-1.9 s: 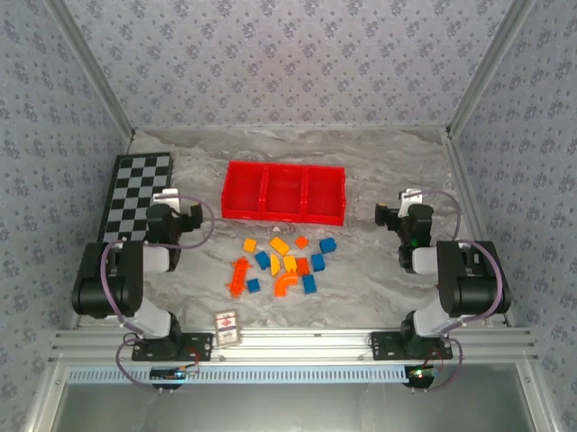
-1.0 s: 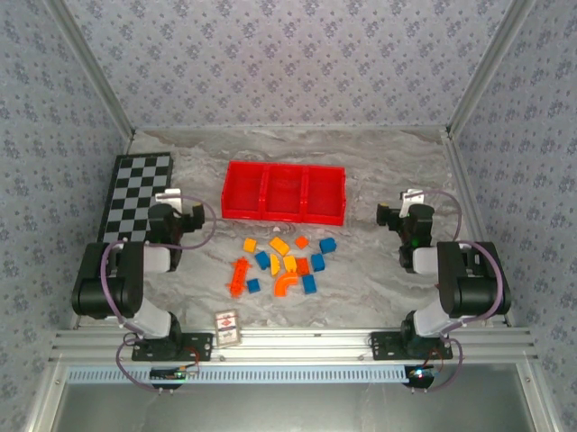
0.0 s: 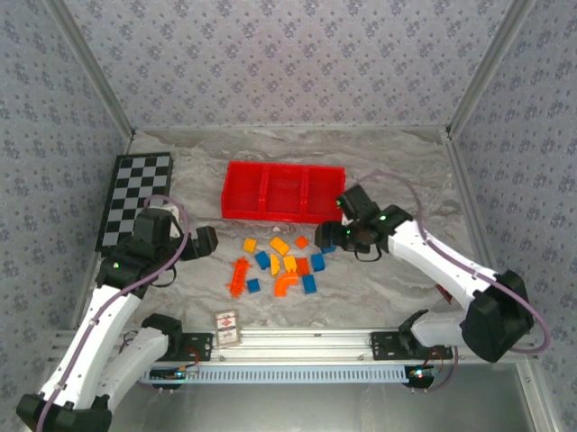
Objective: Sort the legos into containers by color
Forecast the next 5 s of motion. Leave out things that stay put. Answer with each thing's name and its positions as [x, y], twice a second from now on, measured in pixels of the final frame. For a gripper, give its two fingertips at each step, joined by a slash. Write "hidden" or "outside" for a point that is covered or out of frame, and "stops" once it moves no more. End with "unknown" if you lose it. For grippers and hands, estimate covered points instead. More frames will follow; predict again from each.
blue lego brick: [317, 262] [317, 262] [317, 262] [319, 262] [320, 261] hidden [320, 200] [323, 206] stops
robot's left gripper: [176, 243]/[209, 235] [179, 247]/[212, 240] [179, 247]/[211, 241] [180, 248]/[213, 243] [182, 249]/[215, 244] [186, 249]/[219, 245] stops
robot's right gripper: [322, 240]/[347, 244] [308, 260]/[331, 260] [310, 261]/[328, 258] [315, 264]/[329, 262] [316, 260]/[326, 258] [318, 210]/[327, 208] [316, 200]/[325, 199] [315, 201]/[328, 199] [315, 207]/[329, 205] [310, 274]/[328, 270] [301, 285]/[320, 281]

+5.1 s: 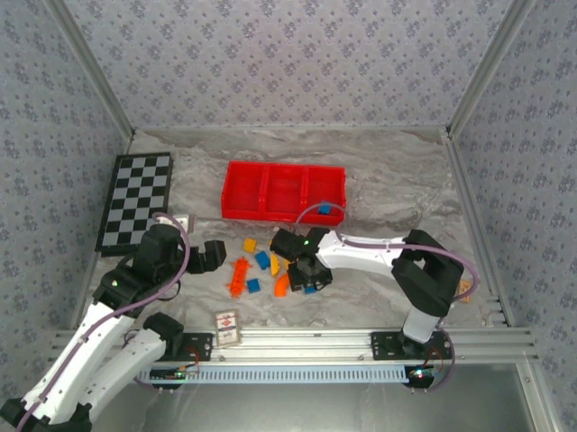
blue lego brick: [309, 283] [309, 283] [313, 277] [318, 206] [321, 183] [319, 191] [318, 189] [318, 189] hidden hidden [318, 189]
robot's right gripper: [300, 285]/[318, 281] [304, 286]/[317, 283] [310, 278]/[319, 276] [316, 192]/[326, 191] [318, 186]/[326, 185] [314, 188]/[326, 187] [316, 191]/[331, 189] [325, 230]/[346, 228] [319, 241]/[345, 238] [320, 244]/[341, 240] [320, 244]/[335, 241]

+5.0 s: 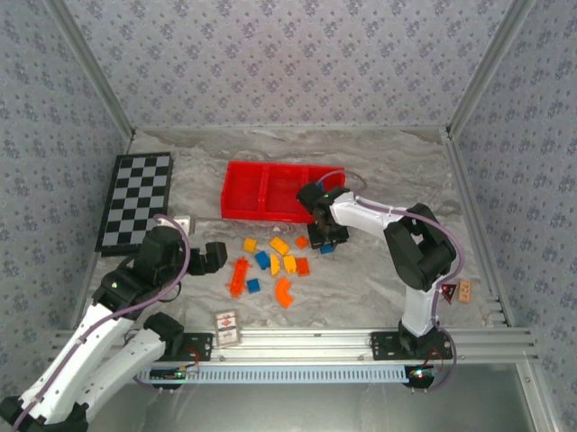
blue lego brick: [327, 245] [324, 237] [321, 193] [325, 180] [328, 180] hidden hidden hidden [325, 195] stops
robot's right gripper: [320, 244]/[335, 241] [320, 240]/[331, 237] [314, 182]/[325, 180] [319, 178]/[330, 175] [324, 178]/[336, 173] [323, 191]/[339, 185] [316, 207]/[335, 202] [301, 259]/[321, 254] [296, 270]/[316, 264] [299, 275]/[317, 270] [306, 273]/[321, 269]

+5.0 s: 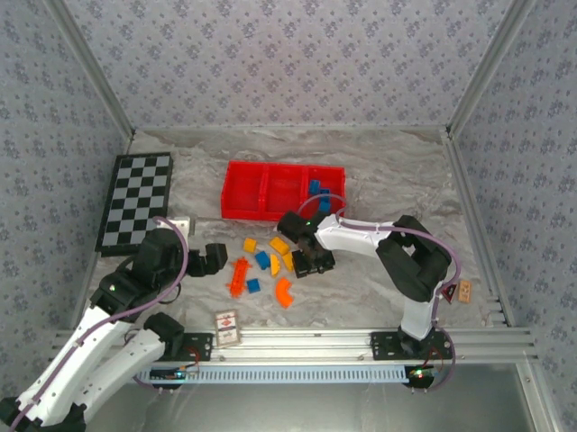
robot's right gripper: [306, 273]/[321, 269] [311, 269]/[323, 266] [308, 248]/[319, 245] [281, 197]/[291, 195] [276, 198]/[290, 195] [281, 208]/[297, 203] [291, 241]/[309, 234] [283, 253]/[301, 246] [284, 258]/[299, 251] [282, 262]/[297, 255] [284, 263]/[298, 257]

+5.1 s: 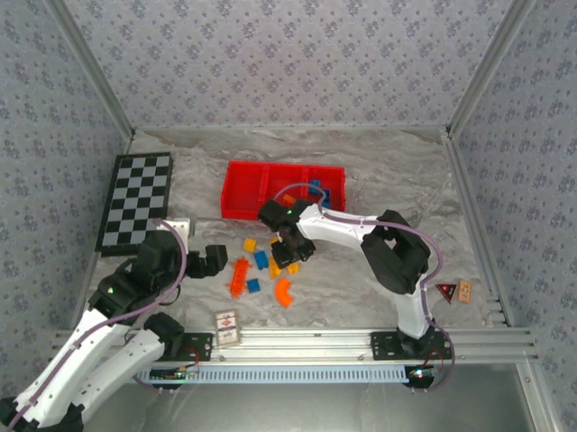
yellow lego brick: [292, 266] [284, 242] [277, 218] [243, 186] [237, 195] [235, 204] stops
robot's right gripper: [286, 263]/[300, 257] [295, 262]/[304, 258] [279, 225]/[288, 223] [243, 183]/[251, 182] [231, 177]/[243, 176] [242, 184]/[257, 181] [271, 213]/[292, 208] [275, 256]/[292, 253] [273, 264]/[288, 261] [276, 266]/[287, 264] [273, 258]/[280, 257]

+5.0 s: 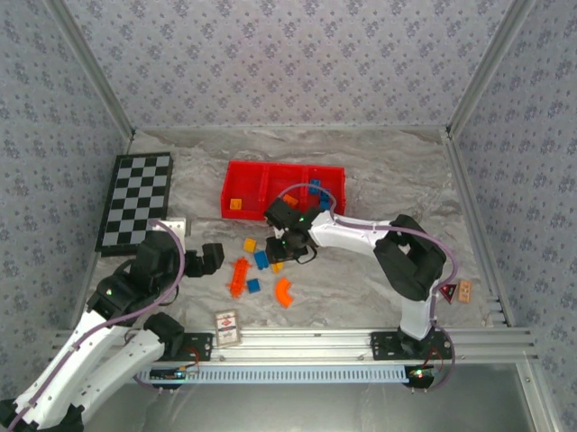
yellow rounded lego piece: [276, 262] [257, 203] [248, 182] [244, 185] [244, 185] [244, 185] [244, 185] [244, 185] [244, 185] [244, 185] hidden
robot's left gripper: [183, 248]/[217, 246] [183, 248]/[217, 246] [182, 248]/[216, 246] [182, 248]/[216, 246] [194, 252]/[227, 250] [219, 242]/[251, 245] [239, 238]/[260, 244] [239, 239]/[255, 242] [244, 243]/[254, 244] [240, 233]/[249, 234] [236, 180]/[245, 180]
robot's right gripper: [273, 258]/[280, 257] [260, 201]/[267, 200] [242, 172]/[247, 172] [235, 173]/[248, 172] [255, 179]/[275, 176] [323, 199]/[354, 192] [356, 202]/[388, 200] [361, 200]/[393, 200] [364, 199]/[396, 200] [372, 203]/[405, 205] [376, 219]/[408, 223]

